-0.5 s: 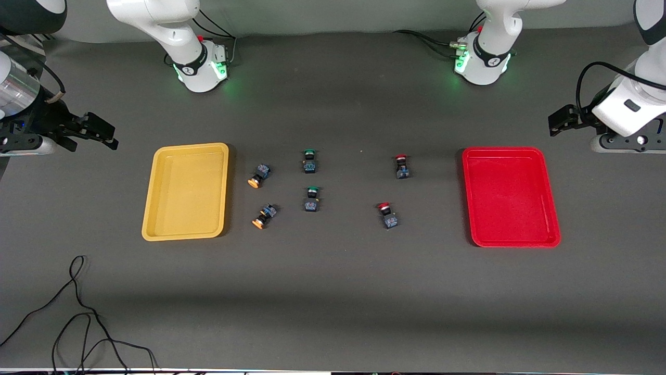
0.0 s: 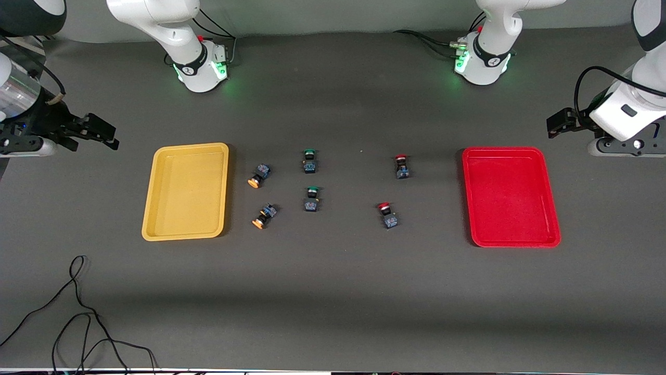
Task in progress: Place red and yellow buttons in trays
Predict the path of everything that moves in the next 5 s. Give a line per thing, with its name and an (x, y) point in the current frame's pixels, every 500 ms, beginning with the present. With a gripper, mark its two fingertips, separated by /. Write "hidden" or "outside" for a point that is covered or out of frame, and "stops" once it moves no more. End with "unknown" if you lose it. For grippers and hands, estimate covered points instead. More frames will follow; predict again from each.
yellow push button: (259, 176) (259, 176) (259, 176) (259, 176) (259, 176) (259, 177) (248, 179) (203, 167) (190, 168) (194, 172) (196, 173)
red push button: (402, 167) (402, 167) (402, 167) (402, 167) (402, 167) (404, 166) (484, 159) (500, 172) (504, 179) stops
robot's left gripper: (551, 134)/(594, 134) (509, 147)/(547, 149) (436, 169)/(466, 169) (405, 172)/(431, 170) (392, 170)/(415, 167) (400, 171)/(409, 169) (475, 163)/(486, 162) (503, 176)/(513, 175) (495, 182)/(513, 182) (481, 174)/(515, 172) (389, 202)/(419, 193)
robot's right gripper: (80, 148)/(117, 147) (152, 161)/(184, 165) (218, 172)/(245, 183) (244, 170)/(266, 182) (252, 168)/(269, 179) (257, 174)/(266, 180) (248, 174)/(258, 180) (194, 164)/(204, 171) (187, 162)/(197, 167) (180, 166)/(200, 176) (204, 191)/(227, 203)

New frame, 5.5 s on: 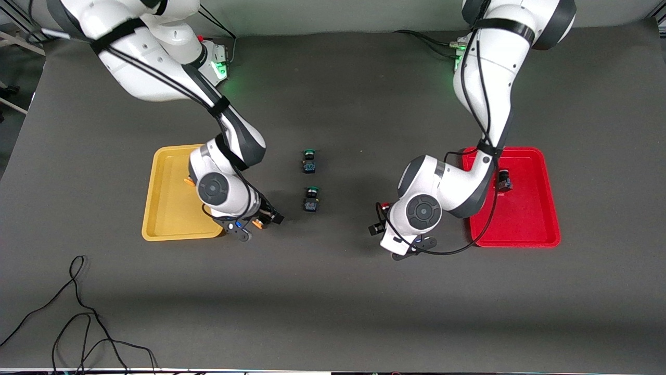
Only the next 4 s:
yellow push button: (264, 217) (264, 217) (245, 219) (189, 209) stops
red push button: (388, 216) (387, 216) (387, 212) (451, 180) (518, 193) (515, 208) stops
robot's left gripper: (378, 229)/(404, 219) (378, 226)/(394, 220) (381, 222)/(392, 218) (452, 186)/(467, 183) (512, 202)/(525, 202) (510, 213)/(526, 213) (512, 190)/(547, 191) (519, 157)/(558, 156) (549, 154)/(590, 151)
robot's right gripper: (257, 202)/(278, 217) (260, 208)/(274, 217) (246, 212)/(253, 218) (182, 202)/(190, 208) (190, 201)/(197, 206) (184, 199)/(199, 212) (157, 197)/(179, 210) (123, 176)/(152, 179) (85, 134)/(120, 134)

